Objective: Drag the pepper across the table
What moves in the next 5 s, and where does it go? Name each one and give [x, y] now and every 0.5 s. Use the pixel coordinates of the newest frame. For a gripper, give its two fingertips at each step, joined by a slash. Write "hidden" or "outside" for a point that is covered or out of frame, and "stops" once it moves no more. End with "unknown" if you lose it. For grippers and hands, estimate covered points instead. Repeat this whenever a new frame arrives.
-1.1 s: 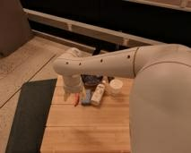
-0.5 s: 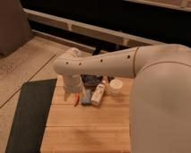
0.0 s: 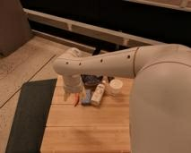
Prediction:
robot's right gripper: [67, 101]/[86, 99] [67, 101]/[86, 99] [67, 101]/[85, 99] [69, 89]/[87, 87] [70, 86]/[87, 83] [68, 86]/[85, 83] [65, 90]/[80, 85] [64, 93]/[78, 88] [64, 95]/[78, 90] [64, 96]/[78, 91] [65, 96]/[79, 92]

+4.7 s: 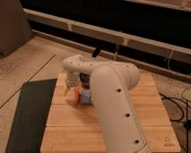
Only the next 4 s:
red chili pepper: [76, 96] [77, 97] [76, 95] [76, 92] [70, 91] [65, 91] [40, 90] stops
robot's right gripper: [65, 96]/[78, 92] [66, 97]/[79, 93] [73, 96]/[76, 95] [74, 88]/[75, 88] [67, 87]/[68, 87] [56, 87]/[57, 87] [41, 88]/[42, 87] [37, 89]/[42, 86] [32, 92]/[46, 82]

